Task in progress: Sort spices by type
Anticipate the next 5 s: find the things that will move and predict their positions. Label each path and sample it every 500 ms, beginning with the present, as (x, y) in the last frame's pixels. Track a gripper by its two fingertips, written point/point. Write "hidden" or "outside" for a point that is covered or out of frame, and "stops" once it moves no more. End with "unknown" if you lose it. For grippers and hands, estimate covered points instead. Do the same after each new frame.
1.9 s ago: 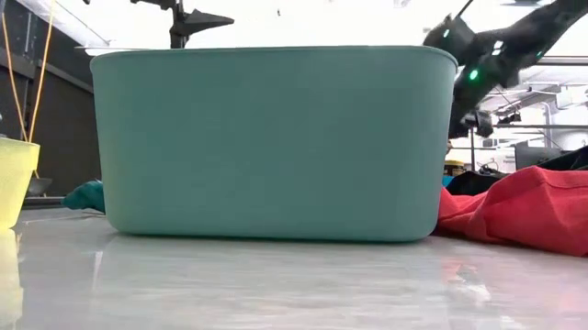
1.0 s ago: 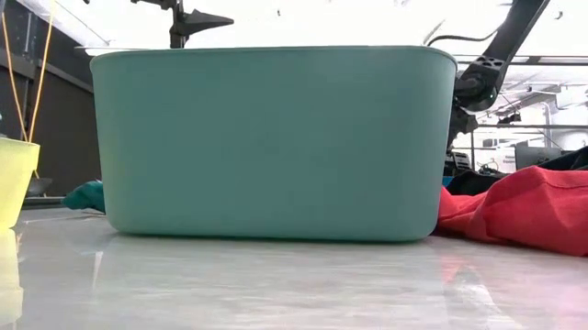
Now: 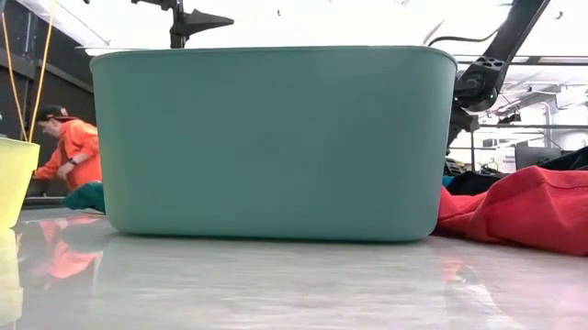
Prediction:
robot's right gripper: (386, 186)/(408, 190) (385, 173)/(407, 178) (384, 179)/(406, 185) (386, 197)/(408, 199) (382, 196)/(398, 198) (379, 132)/(394, 133) (406, 138)/(424, 142) (385, 156)/(406, 159) (377, 162)/(399, 163) (399, 139)/(419, 142) (463, 140)/(464, 140)

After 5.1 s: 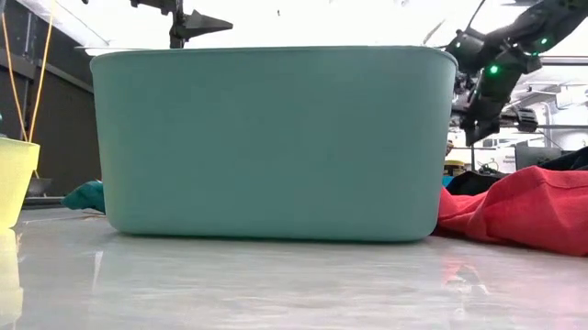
robot's right gripper: (468, 144)/(468, 144) (472, 153)/(472, 153) (467, 160)/(467, 160) (444, 164)/(444, 164) (424, 163)/(424, 163) (432, 164)/(432, 164) (434, 168)/(434, 168) (413, 172)/(413, 172) (400, 172)/(400, 172) (404, 163)/(404, 163) (420, 113)/(420, 113)

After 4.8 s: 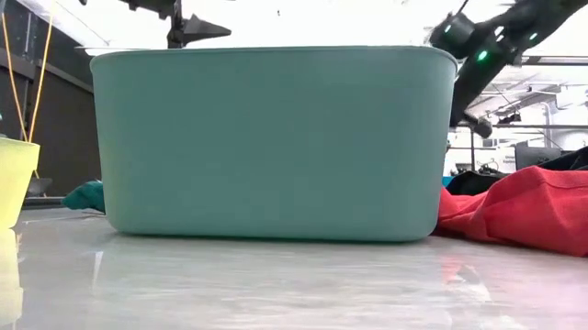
robot's right gripper: (420, 135)/(420, 135) (407, 94)/(407, 94) (384, 72)/(384, 72) outside/(399, 21) outside/(574, 1) outside outside outside outside outside outside

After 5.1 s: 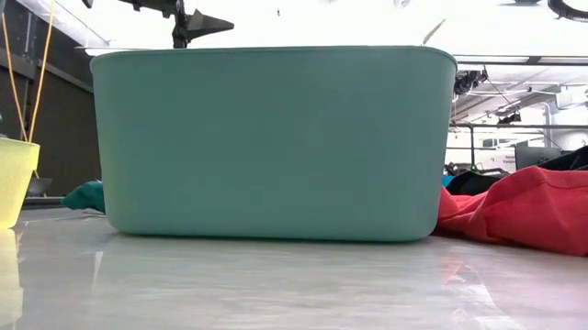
teal plastic bin: (273, 143) (273, 143) (273, 143) (273, 143) (273, 143) (273, 143) (273, 143) (276, 144) (282, 146) (286, 149) (290, 151)
spice jar with green label: hidden hidden hidden hidden (404, 16) (338, 27) (335, 41) (344, 46) (354, 48) hidden hidden
robot's left gripper: (235, 15)/outside (235, 14)/outside (235, 14)/outside (236, 12)/outside (234, 15)/outside (222, 12)/outside (228, 57)/(216, 58) (263, 52)/(263, 52) (283, 68)/(283, 68) (305, 85)/(305, 85) (315, 118)/(315, 118)
robot's right gripper: outside outside outside outside outside/(457, 4) outside/(349, 33) (310, 49)/(338, 78) (331, 54)/(354, 85) (333, 55)/(367, 83) (327, 73)/(363, 94) (323, 87)/(366, 113)

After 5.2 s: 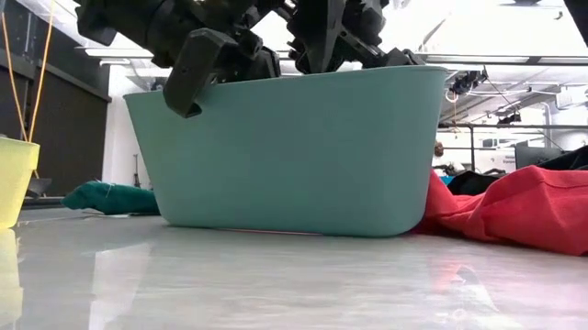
teal plastic bin: (291, 152) (291, 153) (291, 153) (290, 153) (290, 153) (290, 153) (288, 150) (277, 147) stops
robot's left gripper: (317, 112)/(317, 112) (311, 119)/(311, 119) (304, 58)/(304, 58) (231, 83)/(231, 83) (260, 116)/(260, 116) (254, 134)/(254, 134) (232, 143)/(232, 143) (217, 125)/(217, 125) outside outside outside
robot's right gripper: (318, 80)/(364, 111) (316, 44)/(359, 84) outside/(326, 40) (327, 19)/(350, 49) (340, 8)/(358, 38) outside/(369, 23) outside/(365, 24) outside/(356, 29) (329, 23)/(345, 47) (341, 42)/(352, 60) (347, 50)/(356, 67)

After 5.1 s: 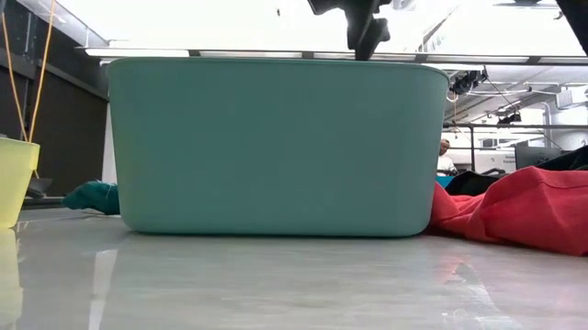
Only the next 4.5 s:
robot's left gripper: outside outside outside outside (247, 18)/(242, 2) (272, 57)/(272, 37) (297, 105)/(301, 87) (305, 98)/(309, 70) (259, 57)/(261, 41) (142, 147)/(160, 149)
robot's right gripper: (354, 51)/(362, 67) (356, 51)/(362, 67) (359, 41)/(365, 60) outside outside outside stops

